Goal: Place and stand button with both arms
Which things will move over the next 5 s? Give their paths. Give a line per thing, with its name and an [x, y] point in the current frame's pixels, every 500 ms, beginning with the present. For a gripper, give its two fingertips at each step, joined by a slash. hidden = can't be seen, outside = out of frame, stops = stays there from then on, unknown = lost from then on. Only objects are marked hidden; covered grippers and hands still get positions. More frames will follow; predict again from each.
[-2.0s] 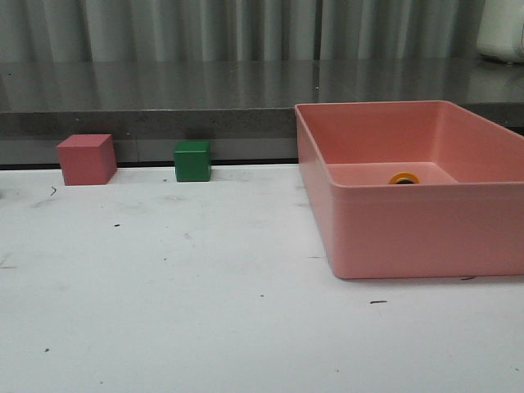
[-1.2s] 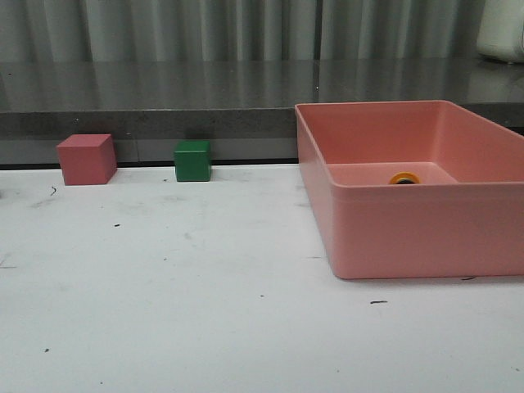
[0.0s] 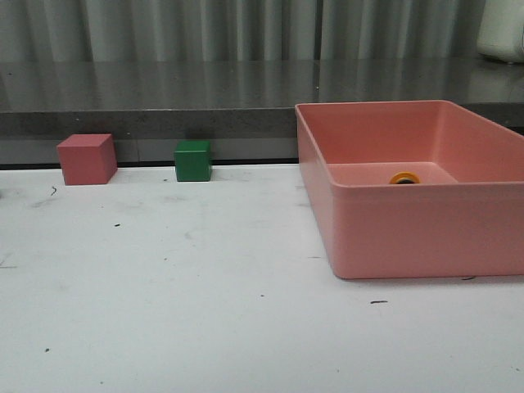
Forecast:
yellow-capped push button: [404, 195] [404, 195] [404, 195] [403, 195] [401, 195] [399, 194] [399, 183] [392, 67] [204, 98] [132, 196] [129, 241]
robot's right gripper: outside outside outside/[498, 9] [385, 134]/[439, 145] [371, 191]/[422, 204] [381, 193]/[411, 200] [380, 183]/[408, 191] [377, 50]/[406, 59] [182, 55]/[218, 67] [99, 188]/[137, 198] [111, 234]/[146, 243]

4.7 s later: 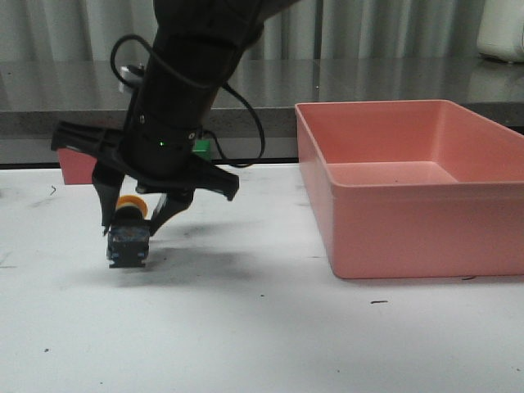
yellow-capped push button: [129, 233] [129, 245] [128, 250] stops
robot's left gripper: outside outside outside outside outside outside outside outside [43, 190]/[114, 180] [101, 247]/[164, 238] [117, 253]/[168, 246]
robot's right gripper: [109, 222]/[145, 231] [110, 233]/[147, 244] [103, 161]/[129, 168] [279, 64]/[279, 64] outside outside stops

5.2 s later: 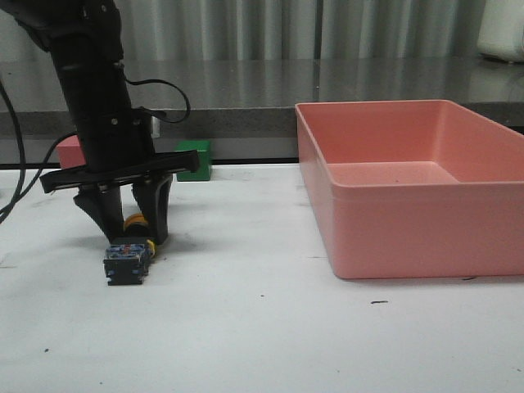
yellow-capped push button: [130, 250] [102, 178] [73, 106] [25, 120] [57, 173] [74, 212] [66, 224] [61, 228] stops
robot's left gripper: [126, 253]/[157, 249] [130, 216]/[157, 213] [78, 85]/[106, 82] [23, 107]/[52, 105] [69, 182]/[95, 182] [67, 211]/[93, 211] [62, 211]/[95, 211] [56, 183]/[97, 181] [28, 53]/[70, 47] outside outside

